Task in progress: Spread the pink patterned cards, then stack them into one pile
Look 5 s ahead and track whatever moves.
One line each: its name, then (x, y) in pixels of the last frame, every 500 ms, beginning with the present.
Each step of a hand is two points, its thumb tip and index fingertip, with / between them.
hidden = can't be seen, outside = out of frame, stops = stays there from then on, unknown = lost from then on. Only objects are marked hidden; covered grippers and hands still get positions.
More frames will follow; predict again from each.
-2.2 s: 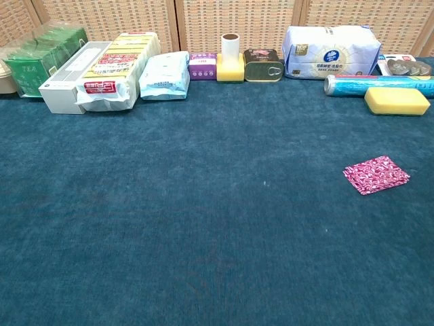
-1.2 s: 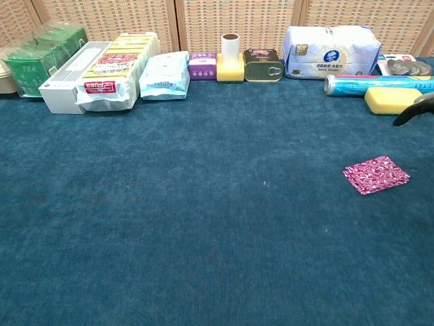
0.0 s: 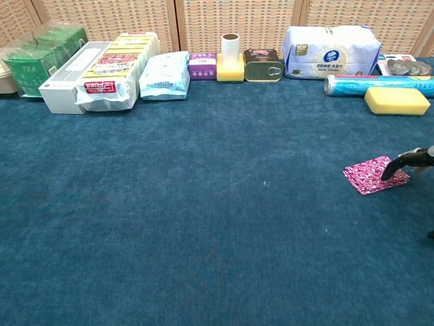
pink patterned card: (377, 173) (357, 170) (327, 163) (302, 155) (278, 144) (269, 138) stops
pink patterned card: (376, 175) (372, 176) (364, 174) (346, 168) (314, 156) (302, 150) (302, 150) (302, 150) (302, 150) (303, 155) (304, 158)
silver and black robot hand: (429, 235)/(383, 179) (403, 234)/(362, 181) (367, 223)/(331, 173) (334, 211)/(304, 165) (301, 195)/(278, 153) (288, 181)/(269, 140) (300, 166)/(282, 125) (320, 167)/(307, 132) (318, 184)/(303, 151) (324, 196)/(312, 166) (323, 187)/(307, 148)

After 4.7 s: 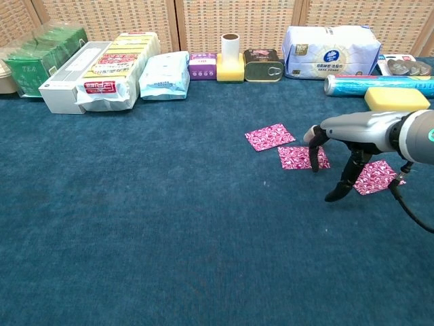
silver and black robot hand: (326, 200)/(315, 171) (320, 179)/(302, 133) (312, 172)/(301, 128) (344, 168)/(323, 124) (387, 185)/(352, 141) (387, 190)/(353, 147) (390, 191)/(353, 155) (389, 192)/(357, 161) (383, 191)/(360, 164) (383, 191)/(357, 164) (384, 194)/(357, 167)

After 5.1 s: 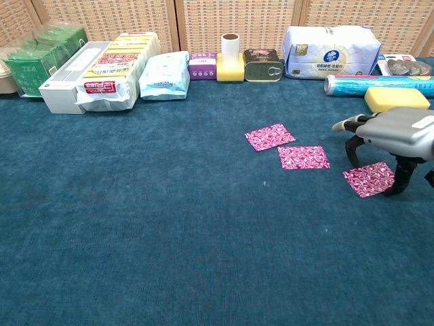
pink patterned card: (373, 179) (365, 179) (321, 167) (311, 157) (315, 151) (313, 152) (312, 152) (310, 154) (306, 155) stops
silver and black robot hand: (384, 194)/(357, 168) (377, 190)/(353, 164) (330, 176)/(316, 155) (318, 165)/(306, 146) (319, 161)/(310, 141) (315, 162)/(307, 142) (314, 163)/(305, 142) (312, 165)/(302, 144) (309, 166)/(296, 142) (297, 162)/(282, 135) (273, 150)/(255, 122)

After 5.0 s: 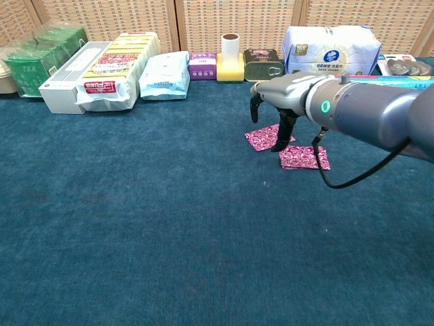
silver and black robot hand: (273, 150)/(255, 122) (262, 149)/(243, 121) (263, 149)/(243, 124) (265, 151)/(245, 126) (265, 149)/(248, 127) (267, 149)/(248, 126) (264, 151)/(250, 132) (267, 150)/(245, 125) (272, 148)/(252, 125) (271, 147)/(255, 128) (273, 138)/(257, 119)

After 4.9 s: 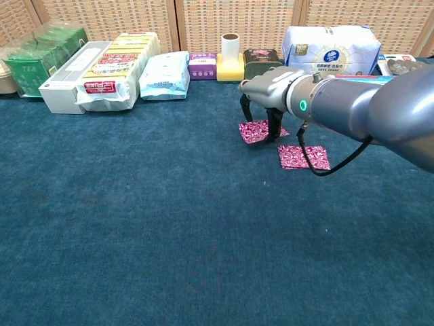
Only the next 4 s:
pink patterned card: (263, 131) (293, 124) (315, 142) (312, 150) (311, 152) (307, 151) (303, 155) stops
silver and black robot hand: (268, 141)/(250, 122) (293, 135)/(282, 114) (313, 153)/(306, 132) (309, 161)/(304, 139) (310, 163)/(302, 141) (307, 164)/(298, 139) (304, 165)/(293, 139) (301, 162)/(287, 131) (309, 137)/(280, 85)

